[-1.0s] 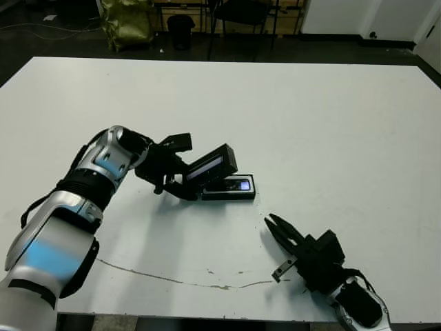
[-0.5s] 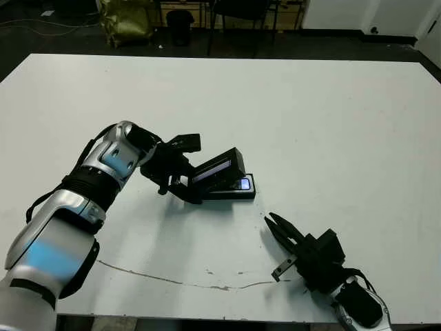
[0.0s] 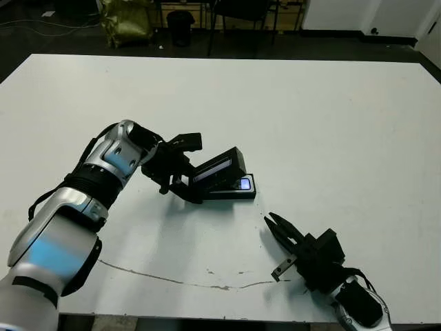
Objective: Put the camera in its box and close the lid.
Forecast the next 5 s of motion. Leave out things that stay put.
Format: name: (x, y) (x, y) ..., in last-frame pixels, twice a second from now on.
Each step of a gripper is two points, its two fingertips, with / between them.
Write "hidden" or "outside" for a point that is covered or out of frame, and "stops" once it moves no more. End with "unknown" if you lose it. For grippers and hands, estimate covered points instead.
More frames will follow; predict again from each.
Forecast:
black windowed box lid: (218, 170) (224, 173) (231, 180) (234, 187) (230, 187) stops
left gripper: (203, 202)/(203, 172) (208, 202)/(209, 172) (214, 202)/(215, 173) (224, 203)/(222, 174) (237, 208)/(235, 171) (224, 208)/(224, 168) (214, 205)/(208, 169) (173, 222)/(174, 180) (140, 228)/(132, 186) (167, 213)/(155, 173) (209, 195)/(195, 156)

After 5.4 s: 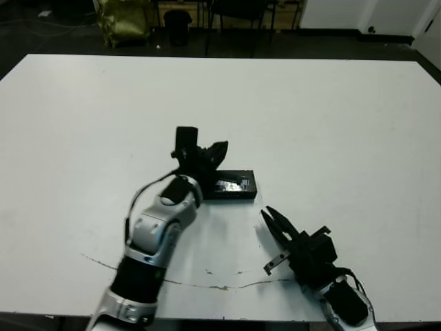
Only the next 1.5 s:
left gripper: (243, 180)/(227, 141) (244, 191)/(232, 156) (231, 196)/(222, 160) (216, 197)/(209, 160)

